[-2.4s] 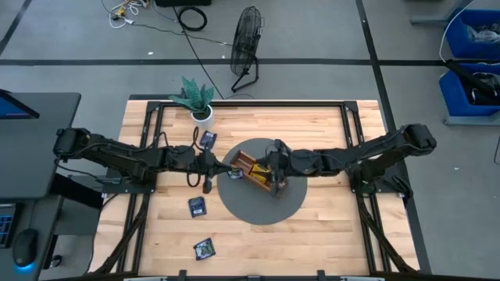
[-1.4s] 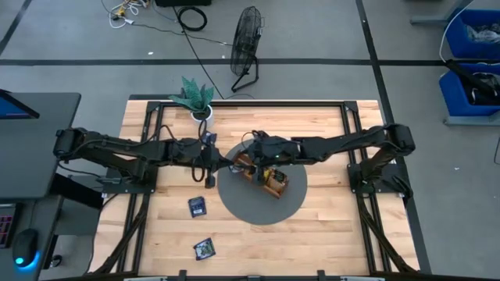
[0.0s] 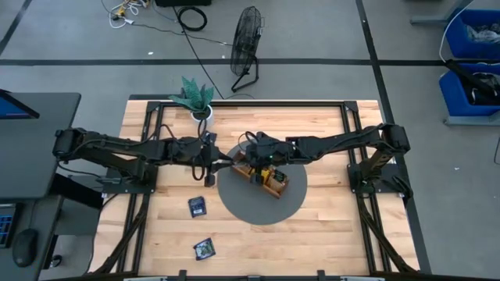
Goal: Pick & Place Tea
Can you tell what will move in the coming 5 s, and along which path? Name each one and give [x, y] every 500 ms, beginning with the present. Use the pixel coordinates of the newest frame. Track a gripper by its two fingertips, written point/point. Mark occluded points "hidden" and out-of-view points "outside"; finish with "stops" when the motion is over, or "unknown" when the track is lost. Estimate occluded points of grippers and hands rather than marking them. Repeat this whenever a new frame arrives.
dark blue tea packet: [237, 163] [238, 160] [242, 153] [243, 147] [244, 152] [245, 156] [244, 158] [244, 159] [244, 159] [243, 160] hidden
robot's left gripper: [233, 161]/[233, 165] [235, 156]/[235, 164] [222, 157]/[223, 164] [207, 154]/[207, 161] [199, 148]/[201, 155] [199, 147]/[201, 155] [199, 147]/[201, 155] [199, 147]/[201, 155] [199, 148]/[201, 155] [199, 148]/[201, 155] [198, 165]/[198, 171]
robot's right gripper: [241, 160]/[241, 160] [245, 156]/[245, 156] [246, 151]/[246, 151] [246, 146]/[246, 146] [247, 150]/[247, 150] [245, 154]/[245, 154] [247, 153]/[247, 153] [246, 156]/[246, 156] [246, 156]/[247, 155] [243, 154]/[247, 150] [237, 163]/[240, 157]

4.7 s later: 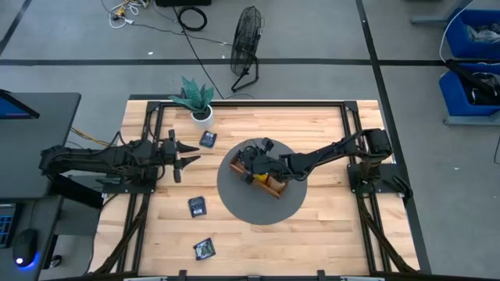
dark blue tea packet: [197, 206] [197, 206] [197, 206] [197, 206] [200, 204] [202, 201] [209, 197] [216, 189] [221, 183] [224, 180] [226, 177]
robot's left gripper: [199, 149]/[201, 156] [197, 172]/[197, 178] [200, 187]/[198, 196] [200, 193]/[199, 202] [200, 191]/[200, 200] [201, 195]/[201, 195] [209, 193]/[209, 194] [218, 181]/[218, 181] [222, 175]/[222, 175] [226, 170]/[226, 170] [227, 170]/[227, 171]
robot's right gripper: [240, 157]/[244, 151] [238, 164]/[240, 158] [239, 164]/[241, 158] [239, 164]/[241, 158] [239, 164]/[242, 158] [239, 163]/[242, 157] [236, 168]/[238, 162] [233, 185]/[233, 178] [229, 178]/[230, 172] [227, 176]/[228, 170] [228, 172]/[228, 172]

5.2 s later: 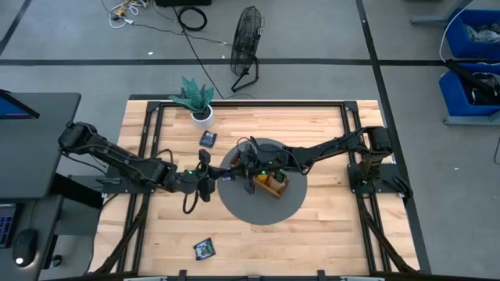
dark blue tea packet: [227, 176] [227, 170] [223, 167] [219, 162] [218, 159] [217, 157] [218, 156] [218, 155] [220, 158] stops
robot's left gripper: [227, 170]/[227, 171] [219, 167]/[220, 173] [210, 164]/[211, 170] [211, 160]/[212, 167] [213, 159]/[213, 165] [213, 155]/[213, 166] [218, 152]/[218, 162] [218, 157]/[218, 158] [218, 161]/[218, 162] stops
robot's right gripper: [228, 172]/[228, 172] [232, 169]/[232, 169] [229, 167]/[229, 167] [225, 164]/[225, 164] [225, 158]/[225, 158] [224, 157]/[224, 157] [224, 155]/[224, 155] [225, 155]/[225, 154] [231, 160]/[232, 152] [227, 161]/[227, 152] [225, 162]/[225, 154]

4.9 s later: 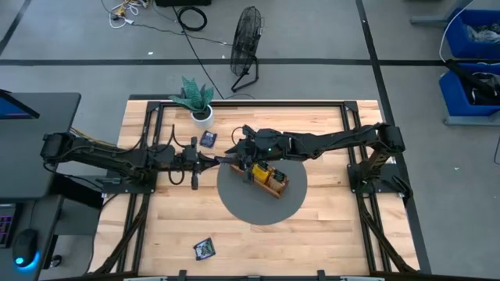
dark blue tea packet: [222, 160] [222, 160] [225, 159] [233, 156] [242, 152] [244, 155] stops
robot's left gripper: [220, 162]/[220, 163] [220, 162]/[220, 162] [220, 159]/[220, 162] [214, 151]/[215, 157] [206, 142]/[209, 148] [206, 143]/[209, 148] [206, 143]/[209, 148] [206, 143]/[209, 148] [209, 148]/[210, 154] [208, 174]/[208, 179] [204, 195]/[201, 200]
robot's right gripper: [225, 162]/[225, 153] [224, 163]/[224, 156] [225, 156]/[225, 156] [236, 156]/[236, 156] [244, 150]/[244, 150] [244, 154]/[244, 154] [245, 155]/[245, 155] [245, 157]/[246, 156] [240, 159]/[242, 154] [236, 164]/[239, 157] [235, 180]/[236, 174]

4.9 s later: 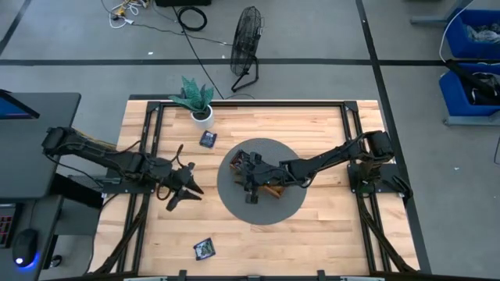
blue and green tea packet: [204, 249] [204, 249] [204, 249] [204, 249] [204, 249] [204, 249] [204, 249] [204, 249] [204, 249] [204, 244] [204, 221]
robot's left gripper: [204, 194]/[201, 199] [205, 192]/[203, 198] [205, 192]/[203, 198] [205, 192]/[203, 198] [205, 193]/[203, 198] [207, 210]/[205, 215] [205, 223]/[201, 232] [206, 236]/[202, 246] [205, 232]/[203, 242] [207, 224]/[204, 235] [205, 206]/[204, 215]
robot's right gripper: [234, 180]/[235, 173] [235, 177]/[235, 176] [239, 168]/[239, 168] [245, 156]/[245, 156] [242, 158]/[242, 158] [235, 174]/[237, 168] [235, 185]/[237, 175] [241, 191]/[243, 181] [243, 189]/[246, 180] stops

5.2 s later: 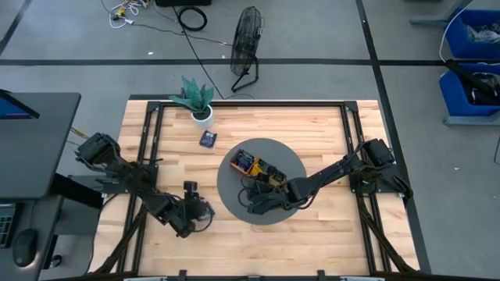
robot's left gripper: [201, 198]/[201, 205] [200, 204]/[199, 210] [187, 198]/[189, 205] [182, 207]/[184, 213] [190, 219]/[191, 225] [193, 226]/[194, 232] [186, 217]/[188, 221] [182, 215]/[184, 219] [183, 208]/[186, 212] [185, 212]/[188, 216] [190, 210]/[190, 210]

